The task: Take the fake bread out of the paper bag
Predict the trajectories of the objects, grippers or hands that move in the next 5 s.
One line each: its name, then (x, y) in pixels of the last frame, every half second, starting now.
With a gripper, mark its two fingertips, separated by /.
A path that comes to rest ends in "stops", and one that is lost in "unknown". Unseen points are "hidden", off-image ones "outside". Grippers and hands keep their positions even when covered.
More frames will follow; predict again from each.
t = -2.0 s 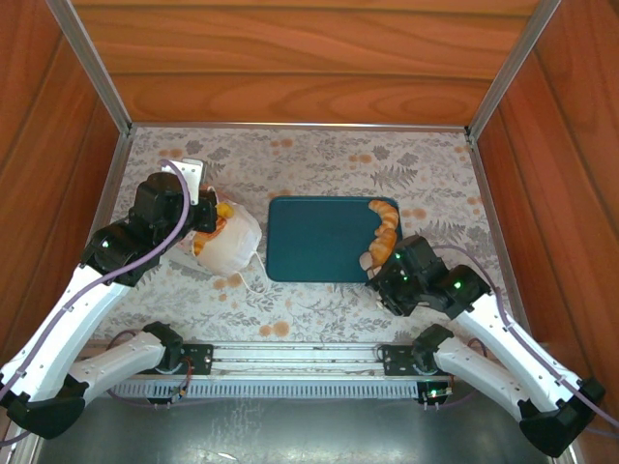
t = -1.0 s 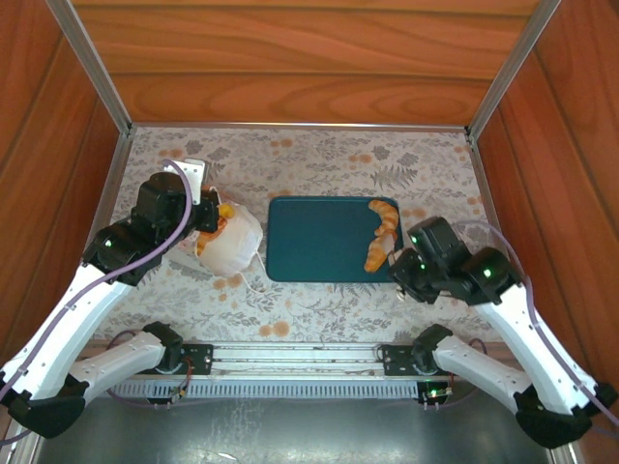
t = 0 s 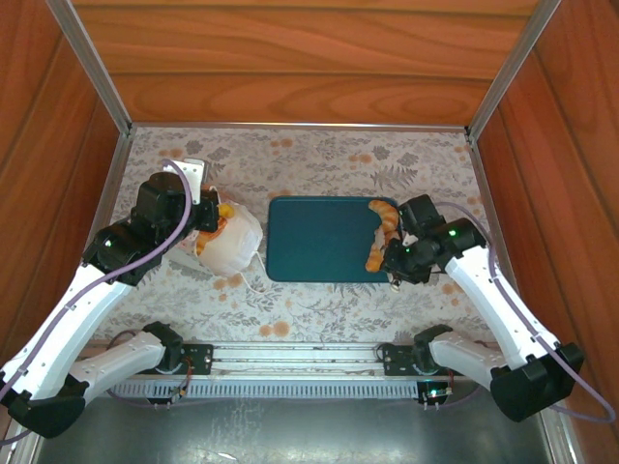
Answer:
white-tipped tongs: (389, 259) (393, 264) (396, 270) (385, 264) (374, 265) (365, 268) (336, 256) (299, 254) (271, 251) (260, 241) (251, 238)
robot's right gripper: (381, 267)/(395, 273) (386, 273)/(399, 279) (387, 280)/(399, 287) (388, 270)/(401, 275) (365, 275)/(376, 280) (373, 282)/(386, 286) (358, 261)/(369, 266) (298, 269)/(308, 262) (281, 264)/(289, 254) (270, 248)/(279, 238) (265, 243)/(273, 233)

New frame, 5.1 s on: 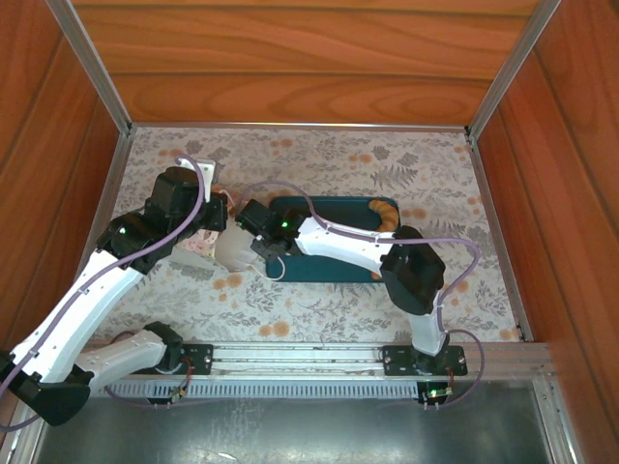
white-tipped tongs: (250, 237) (262, 241) (276, 252) (280, 256) (277, 254) (269, 250) (292, 259) (347, 250) (359, 245) (360, 242) (360, 239)
small yellow bread roll: hidden hidden (242, 225) (242, 234) (242, 238) (241, 239) (256, 245) (320, 232) (338, 229) (340, 230) (343, 231)
robot's right gripper: (266, 242)/(272, 234) (272, 242)/(279, 236) (284, 275)/(292, 272) (283, 276)/(295, 272) (278, 259)/(291, 252) (273, 261)/(285, 254) (289, 271)/(298, 266) (353, 263)/(362, 264) (363, 255)/(375, 258) (370, 246)/(386, 246) (361, 246)/(379, 242)

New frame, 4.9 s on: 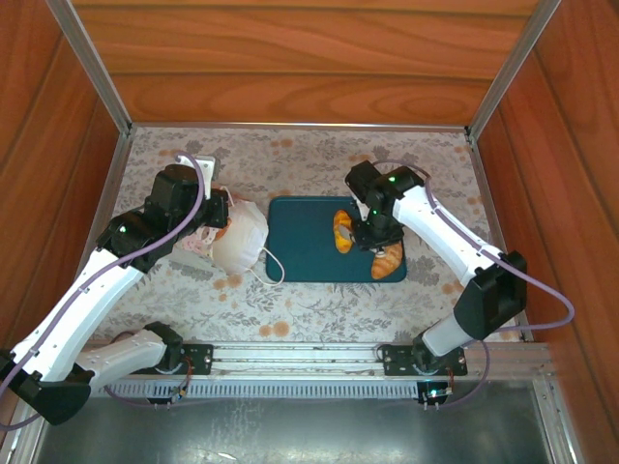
paper bag: (221, 233) (221, 233) (221, 233) (221, 233) (221, 233) (219, 234) (214, 238) stops
white-tipped tongs: (361, 240) (359, 238) (361, 238) (368, 234) (369, 230) (347, 230) (285, 257) (262, 263) (244, 252) (237, 249) (243, 248)
small yellow bread roll: (342, 231) (344, 231) (348, 230) (357, 227) (362, 225) stops
robot's left gripper: (225, 194)/(225, 194) (225, 193)/(225, 193) (225, 193)/(225, 193) (225, 193)/(225, 193) (225, 193)/(225, 193) (221, 193)/(221, 193) (210, 195)/(210, 195) (198, 201)/(199, 201) (203, 201)/(204, 201) stops
robot's right gripper: (362, 249)/(380, 245) (360, 246)/(376, 242) (360, 247)/(374, 243) (371, 244)/(384, 239) (372, 243)/(388, 237) (352, 237)/(367, 232) (287, 276)/(297, 265) (274, 271)/(280, 255) (253, 255)/(259, 241) (253, 258)/(261, 245) (254, 261)/(263, 249)

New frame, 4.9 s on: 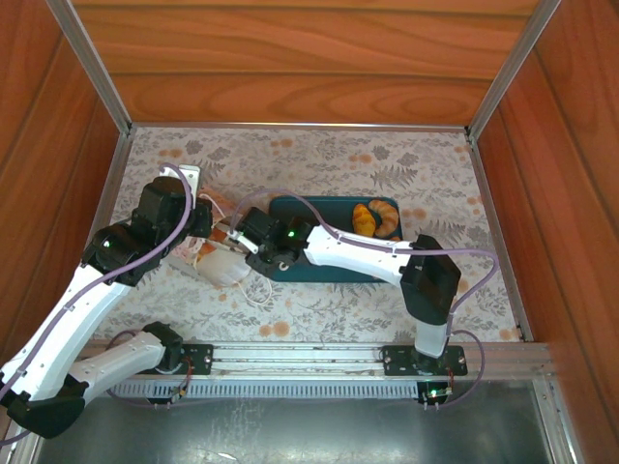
white-tipped tongs: (243, 247) (245, 248) (246, 247) (247, 246) (248, 245) (268, 245) (296, 250) (335, 266) (345, 269) stops
triangular orange pastry: (214, 238) (213, 241) (212, 240) (211, 239) (211, 239) (225, 236) (251, 237) (308, 252) (333, 259) (343, 262) (343, 263)
robot's right gripper: (255, 260)/(262, 249) (255, 262)/(265, 249) (250, 271)/(260, 257) (251, 268)/(258, 258) (257, 258)/(264, 249) (268, 258)/(274, 250) (303, 262)/(309, 254) (342, 273)/(350, 267) (355, 278)/(363, 272) stops

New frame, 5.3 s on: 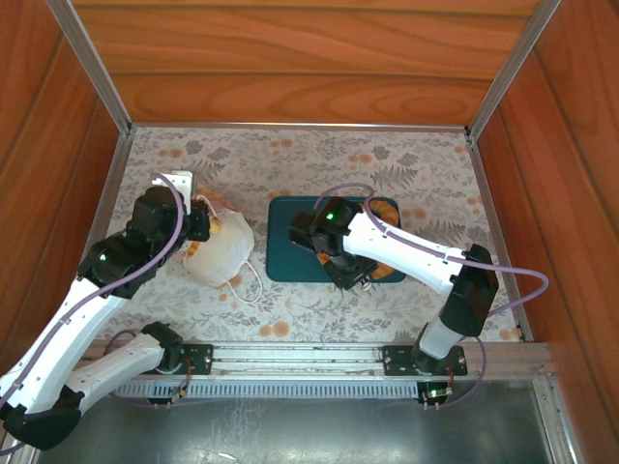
white-tipped tongs: (347, 269) (352, 267) (338, 255) (328, 243) (296, 253) (264, 264) (232, 269) (220, 260) (215, 259) (213, 257) (229, 264)
robot's right gripper: (356, 281)/(369, 272) (359, 278)/(374, 269) (342, 265)/(356, 258) (329, 256)/(343, 251) (319, 266)/(330, 259) (277, 288)/(286, 279) (241, 284)/(248, 273) (226, 272)/(239, 267) (220, 276)/(233, 277) (215, 270)/(225, 271) (239, 268)/(248, 265)

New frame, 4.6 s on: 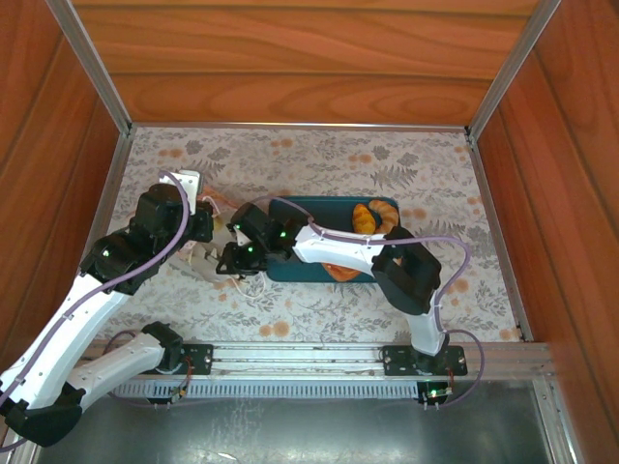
white-tipped tongs: (213, 256) (234, 267) (245, 271) (250, 271) (250, 264) (240, 266) (242, 266) (264, 263) (295, 260) (323, 248) (336, 233)
long twisted golden bread: hidden (215, 255) (217, 255) (220, 255) (219, 254) (212, 257) (214, 258) (226, 253) (258, 244) (298, 231) (317, 220)
robot's left gripper: (207, 203)/(208, 203) (205, 202)/(205, 202) (204, 202)/(205, 202) (205, 202)/(205, 202) (204, 202)/(204, 202) (204, 202)/(205, 203) (204, 202)/(205, 202) (205, 201)/(205, 201) (200, 196)/(200, 196) (193, 195)/(193, 195) (193, 197)/(193, 197)
robot's right gripper: (218, 271)/(228, 272) (244, 271)/(253, 266) (266, 290)/(277, 277) (255, 281)/(269, 267) (251, 274)/(264, 264) (249, 285)/(260, 276) (250, 276)/(259, 269) (267, 276)/(272, 265) (318, 267)/(321, 256) (350, 247)/(352, 237) (353, 235)/(356, 225)

